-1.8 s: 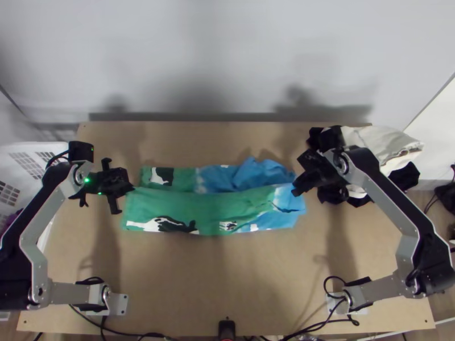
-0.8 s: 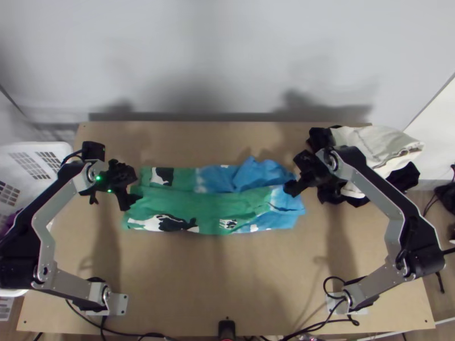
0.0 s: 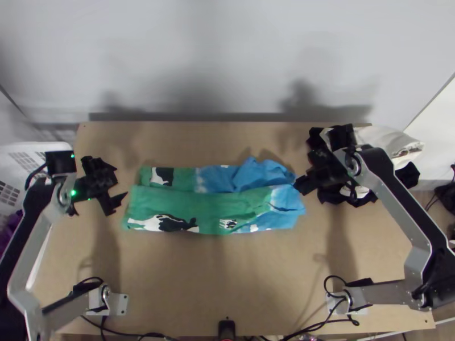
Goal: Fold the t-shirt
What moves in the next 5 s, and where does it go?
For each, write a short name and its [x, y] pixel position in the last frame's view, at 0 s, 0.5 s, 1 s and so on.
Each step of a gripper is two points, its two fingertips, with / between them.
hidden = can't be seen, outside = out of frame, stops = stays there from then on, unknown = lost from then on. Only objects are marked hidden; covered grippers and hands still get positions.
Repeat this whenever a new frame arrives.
robot's left gripper: [117, 170]/[127, 195] [134, 191]/[136, 218] [150, 207]/[146, 233] [154, 211]/[149, 235] [157, 212]/[151, 237] [160, 214]/[154, 238] [159, 211]/[153, 234] [156, 203]/[153, 226] [158, 197]/[156, 218] [158, 203]/[158, 206] [155, 196]/[155, 198]
robot's right gripper: [292, 188]/[308, 178] [265, 191]/[266, 191] [242, 197]/[242, 197] [242, 193]/[242, 193] [244, 190]/[244, 190] [244, 190]/[244, 190] [245, 190]/[245, 190] [246, 191]/[246, 191] [246, 191]/[246, 191] [248, 190]/[248, 190] [250, 186]/[250, 186]

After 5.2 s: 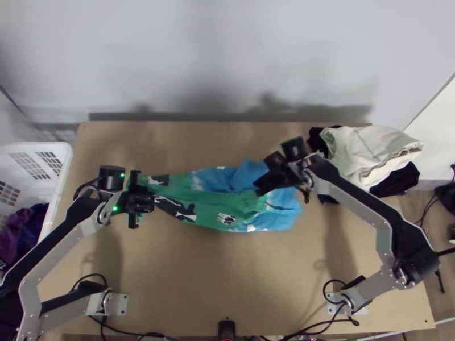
blue and green printed t-shirt: [224, 196] [238, 197] [253, 198] [259, 199] stops
robot's left gripper: [154, 196]/[154, 198] [188, 186]/[187, 188] [253, 181]/[251, 182] [280, 204]/[273, 207] [290, 209]/[270, 218] [278, 196]/[256, 208] [238, 169]/[234, 190] [225, 190]/[225, 190] [228, 198]/[228, 198] [229, 202]/[229, 202] [227, 204]/[227, 204]
robot's right gripper: [253, 183]/[253, 183] [283, 169]/[283, 169] [318, 168]/[318, 168] [330, 172]/[330, 172] [332, 172]/[332, 172] [330, 176]/[330, 176] [313, 179]/[313, 179] [276, 184]/[276, 184] [258, 189]/[258, 189] [254, 187]/[254, 187] [243, 193]/[243, 193]

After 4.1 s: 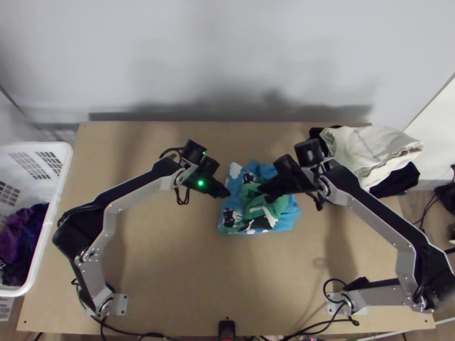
blue and green printed t-shirt: [259, 200] [259, 200] [259, 200] [259, 200] [264, 197] [266, 197] stops
robot's right gripper: [256, 189]/[256, 189] [254, 188]/[254, 188] [241, 194]/[241, 194] [245, 203]/[245, 203] [280, 191]/[280, 191] [318, 192]/[318, 192] [290, 180]/[290, 180] [268, 198]/[268, 198] [292, 210]/[292, 210] [313, 220]/[313, 220] [325, 212]/[325, 211]

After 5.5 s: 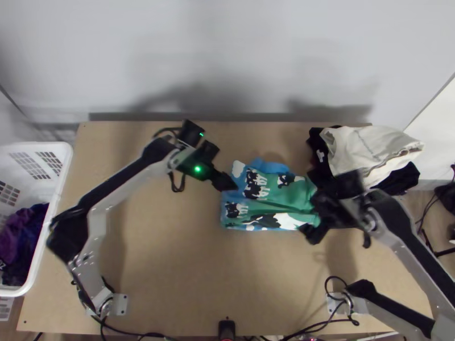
blue and green printed t-shirt: [269, 198] [269, 198] [269, 198] [269, 198] [270, 195] [274, 191] [281, 169] [288, 148] [312, 135] [336, 123] [359, 124]
robot's left gripper: [223, 182]/[237, 190] [203, 169]/[216, 180] [189, 173]/[201, 185] [181, 173]/[194, 185] [176, 172]/[189, 184] [169, 171]/[182, 182] [163, 170]/[176, 182] [155, 171]/[169, 181] [149, 172]/[163, 180] [149, 172]/[164, 180] [159, 174]/[173, 182]
robot's right gripper: [296, 231]/[312, 211] [264, 243]/[272, 216] [251, 240]/[255, 214] [251, 231]/[253, 207] [254, 218]/[254, 198] [254, 203]/[254, 202] [257, 178]/[257, 176] [280, 119]/[281, 118] [302, 87]/[305, 86] [343, 82]/[345, 82] [385, 107]/[387, 107]

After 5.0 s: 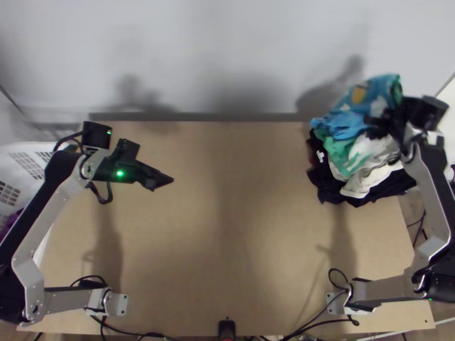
blue and green printed t-shirt: [359, 124] [377, 143] [382, 144] [382, 146] [380, 146] [379, 146] [382, 146] [381, 151] [380, 154] stops
robot's left gripper: [159, 174]/[173, 182] [168, 177]/[183, 185] [168, 176]/[183, 184] [168, 170]/[183, 179] [165, 169]/[181, 178] [157, 176]/[172, 184] [153, 182]/[169, 190] [150, 187]/[166, 196] [146, 191]/[162, 200] [145, 188]/[161, 197] [142, 187]/[159, 195]
robot's right gripper: [385, 107]/[387, 107] [405, 139]/[406, 139] [396, 150]/[410, 155] [414, 160]/[441, 169] [436, 119]/[445, 121] [388, 100]/[388, 100] [372, 127]/[372, 127] [357, 153]/[357, 153] [349, 159]/[354, 159] [343, 164]/[366, 166] [348, 153]/[372, 155]

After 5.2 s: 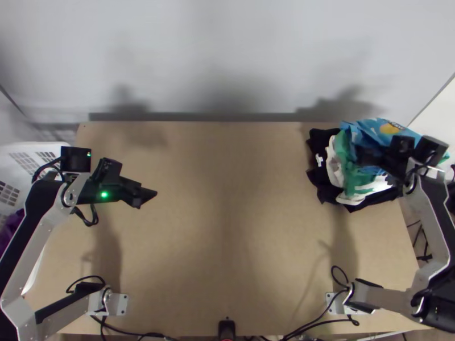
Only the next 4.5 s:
robot's left gripper: [140, 186]/[157, 195] [136, 188]/[153, 197] [131, 186]/[149, 198] [112, 186]/[138, 202] [108, 203]/[134, 216] [113, 207]/[138, 220] [115, 211]/[139, 224] stops
robot's right gripper: [353, 144]/[377, 145] [359, 141]/[379, 142] [374, 142]/[407, 142] [377, 192]/[418, 193] [365, 204]/[401, 206] [363, 207]/[397, 211] [350, 212]/[383, 211] [355, 217]/[388, 215] stops

